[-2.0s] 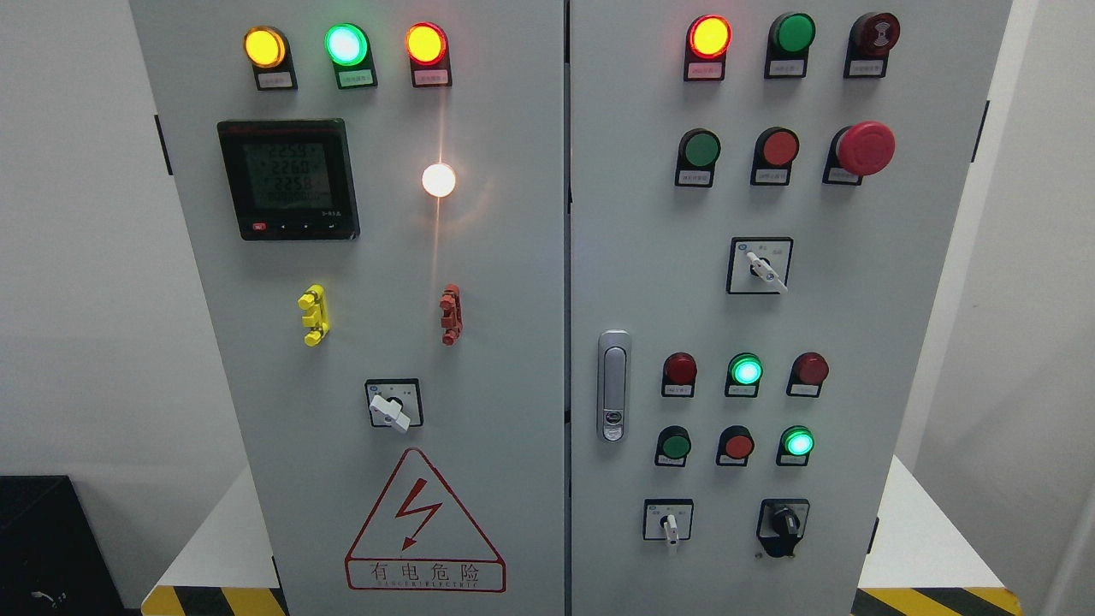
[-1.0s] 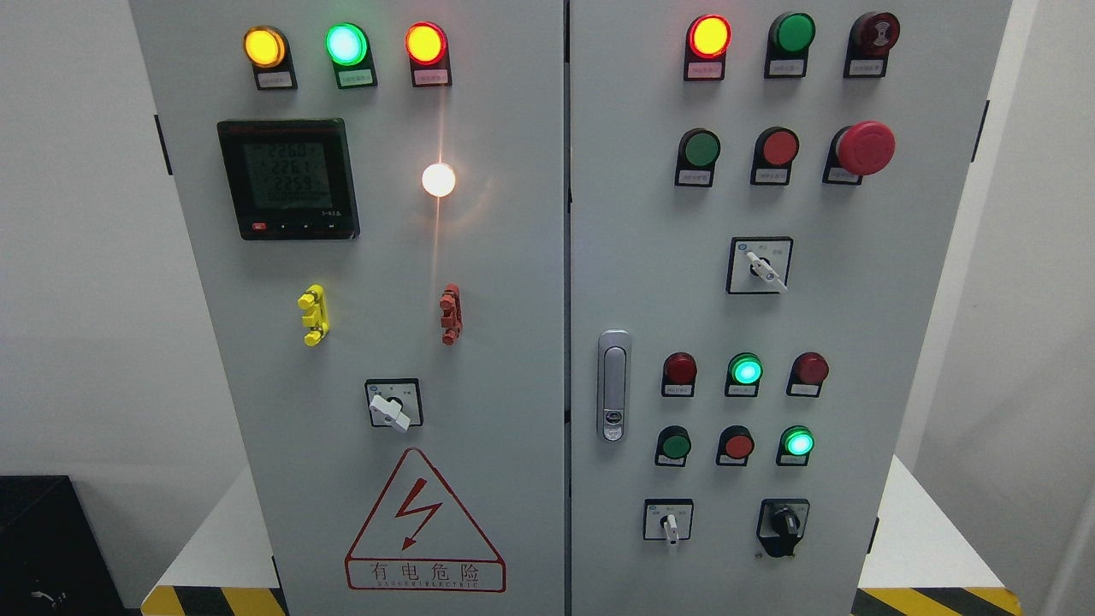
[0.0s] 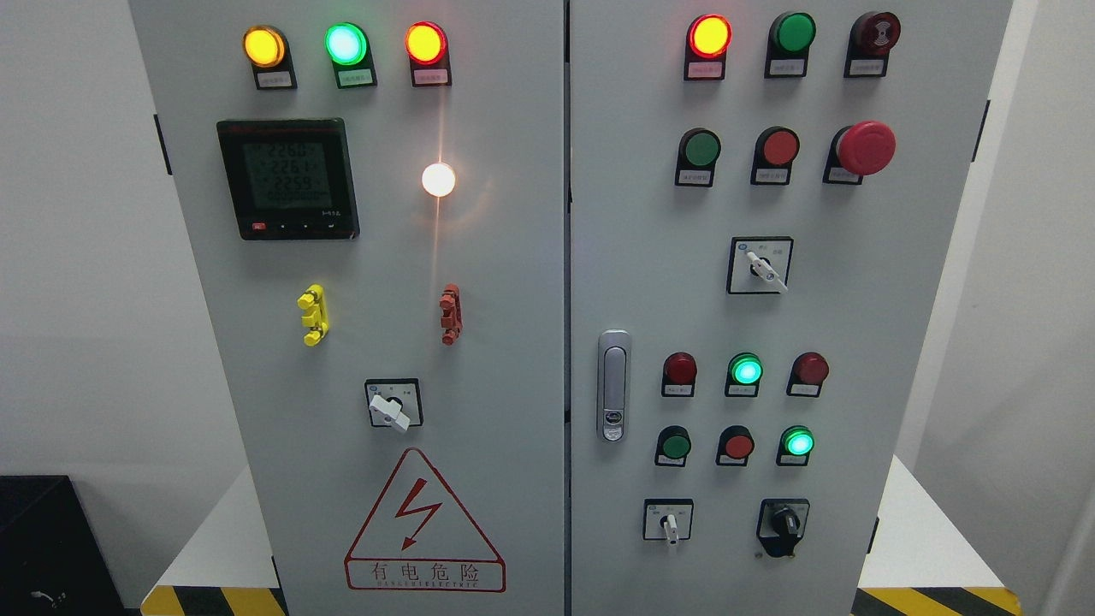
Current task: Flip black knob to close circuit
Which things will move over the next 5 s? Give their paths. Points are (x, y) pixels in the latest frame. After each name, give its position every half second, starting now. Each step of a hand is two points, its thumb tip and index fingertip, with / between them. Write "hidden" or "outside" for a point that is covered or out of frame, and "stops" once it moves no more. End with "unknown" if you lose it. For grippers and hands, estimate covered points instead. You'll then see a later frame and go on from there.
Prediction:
right robot hand: outside outside outside outside outside outside outside outside (755, 558)/(818, 558) (765, 549)/(828, 549) (771, 545)/(837, 543)

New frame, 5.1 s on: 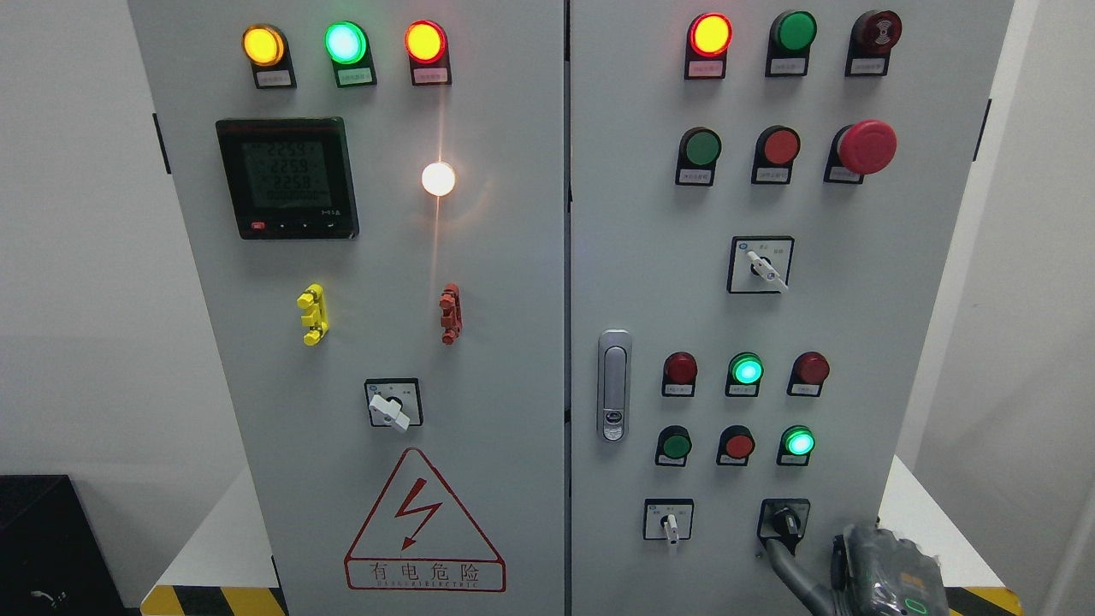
right robot hand: (772, 544)/(838, 542) (777, 545)/(845, 542) (784, 546)/(853, 542) (788, 546)/(856, 539) (792, 546)/(861, 538) (799, 549)/(869, 541) (797, 549)/(865, 540) (790, 547)/(857, 540) (779, 545)/(848, 541) (769, 547)/(836, 544) (762, 555)/(828, 553)

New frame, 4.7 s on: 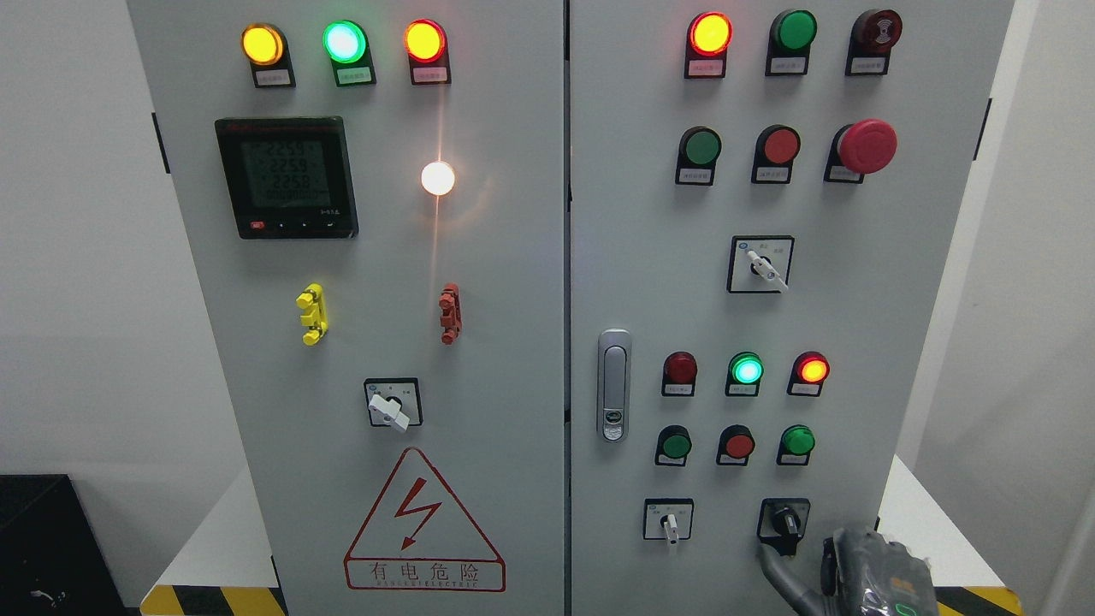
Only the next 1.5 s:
right robot hand: (765, 549)/(830, 546) (760, 559)/(826, 558) (765, 583)/(830, 578) (773, 614)/(821, 605)

